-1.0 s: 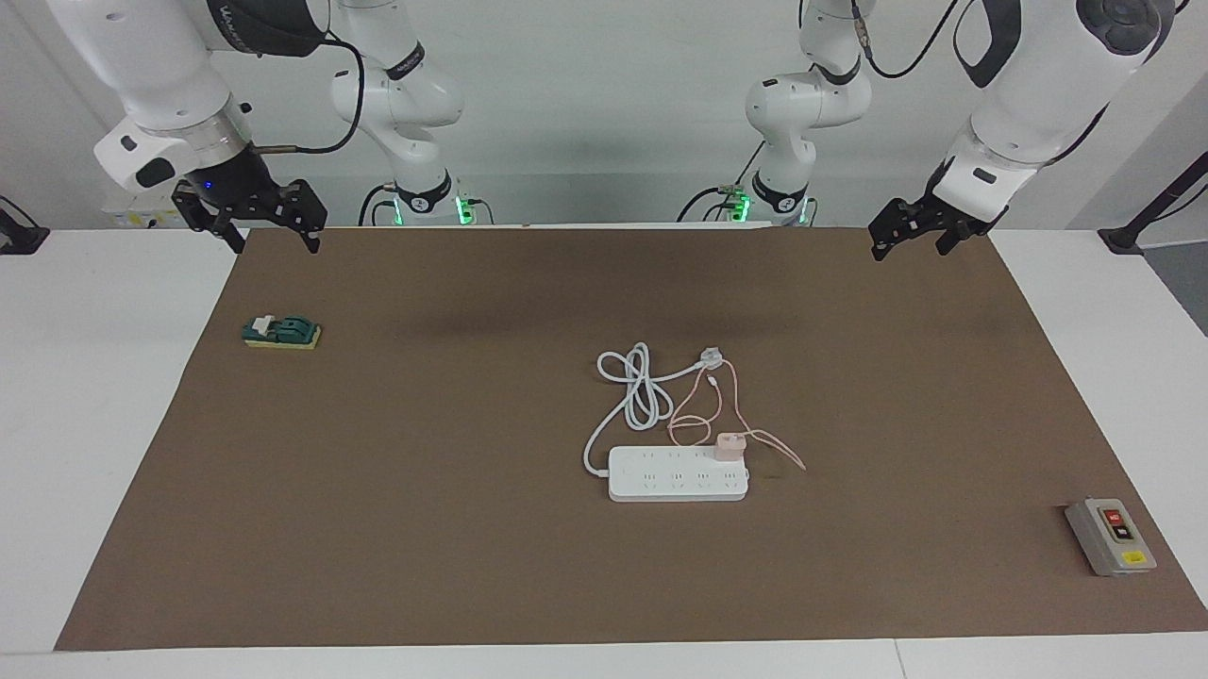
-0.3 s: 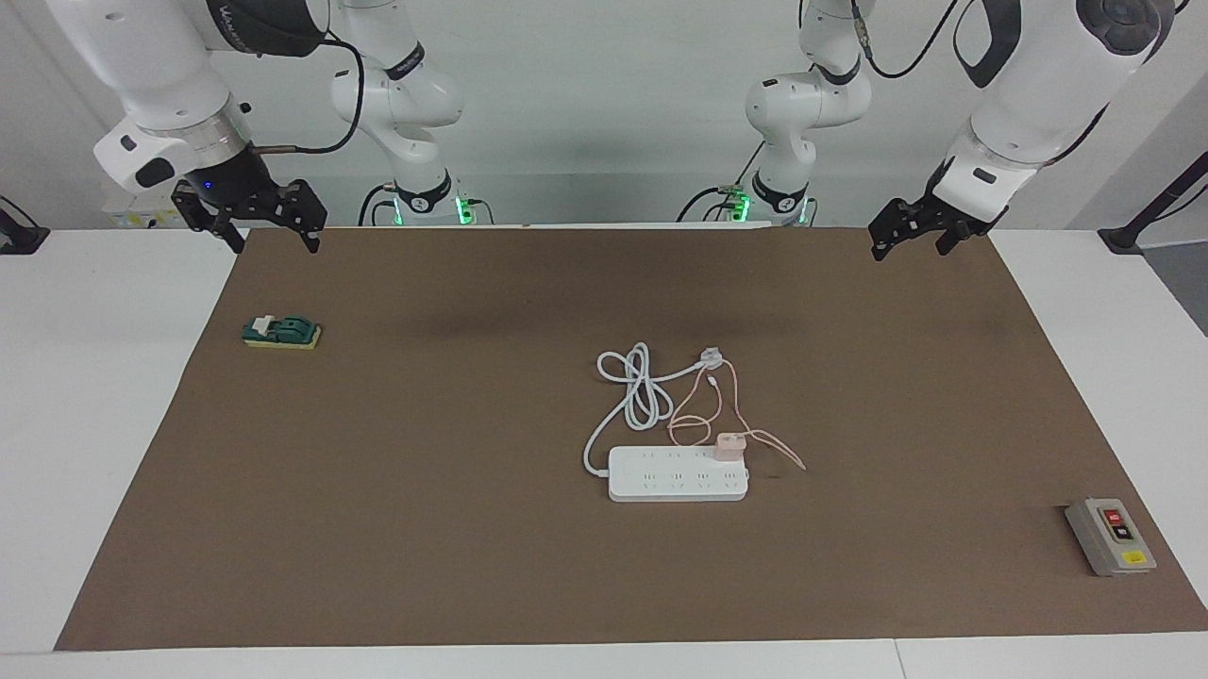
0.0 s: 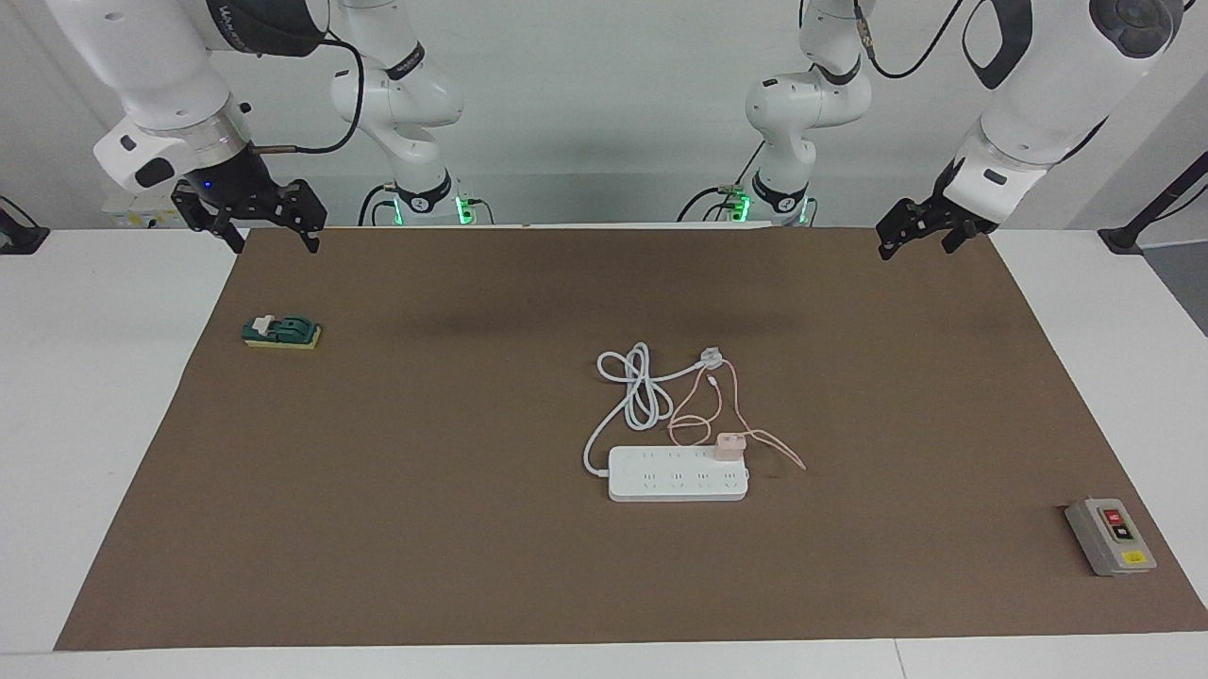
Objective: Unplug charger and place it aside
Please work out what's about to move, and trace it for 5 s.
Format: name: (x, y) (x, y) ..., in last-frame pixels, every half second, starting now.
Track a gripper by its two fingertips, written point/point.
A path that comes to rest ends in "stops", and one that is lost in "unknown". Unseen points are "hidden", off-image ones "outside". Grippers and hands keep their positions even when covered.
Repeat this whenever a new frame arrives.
robot's left gripper: (889, 254)/(947, 247) (894, 257)/(947, 241) (861, 292)/(892, 257) (809, 359)/(820, 311) (784, 414)/(777, 362) (750, 446)/(739, 394) (747, 464)/(732, 414) (742, 469)/(725, 421) (738, 468)/(724, 423) (726, 460)/(722, 444) (726, 460)/(722, 445)
robot's right gripper: (243, 247)/(312, 247) (279, 260)/(343, 264) (392, 306)/(441, 323) (520, 344)/(551, 376) (595, 382)/(613, 428) (633, 414)/(645, 463) (642, 431)/(650, 482) (641, 437)/(651, 487) (635, 448)/(644, 498) stops

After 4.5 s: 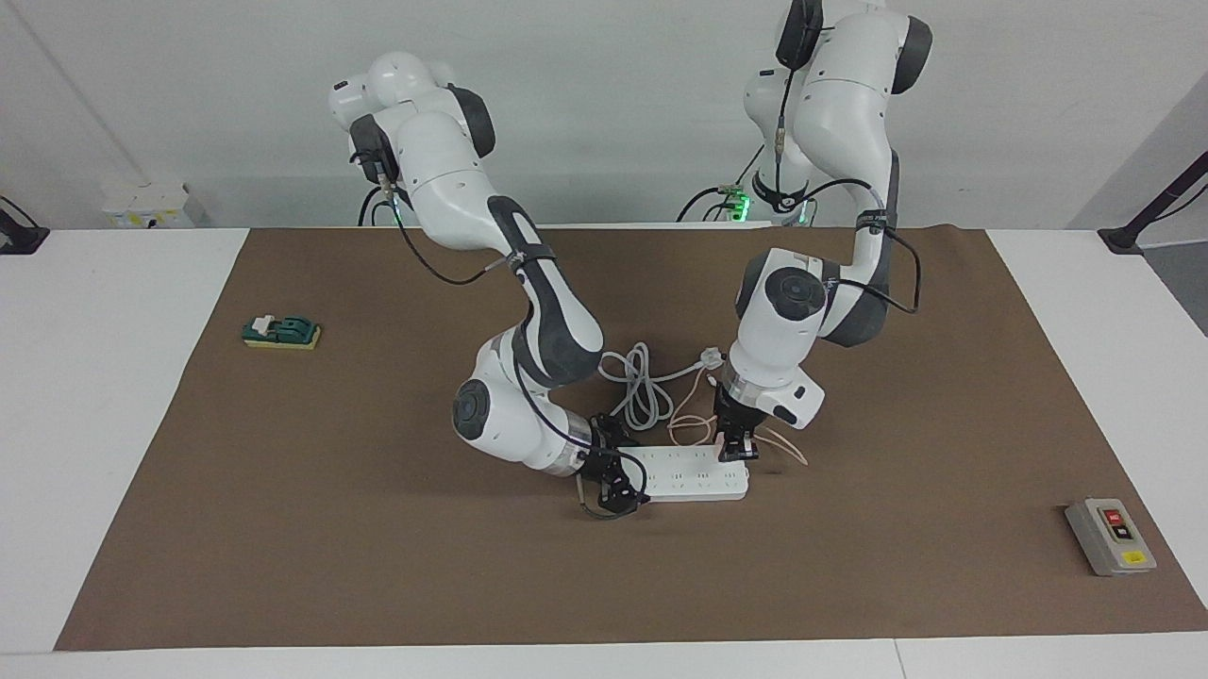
pink charger with cable: (730, 445) (734, 442) (738, 439) (792, 414) (894, 368) (941, 355) (909, 377) (888, 378) stops
robot's left gripper: (727, 460)/(722, 444) (726, 460)/(722, 445) (727, 458)/(722, 443) (792, 436)/(785, 420) (894, 381)/(892, 364) (956, 354)/(959, 340) (932, 367)/(937, 350) (931, 360)/(947, 320) (908, 314)/(948, 288) (886, 256)/(939, 243) (876, 241)/(934, 234)
robot's right gripper: (636, 450)/(645, 498) (636, 450)/(645, 498) (636, 450)/(645, 498) (636, 450)/(645, 498) (636, 450)/(645, 498) (637, 442)/(647, 493) (569, 400)/(579, 454) (413, 326)/(450, 358) (288, 284)/(353, 288) (255, 247)/(326, 247) (252, 252)/(321, 254)

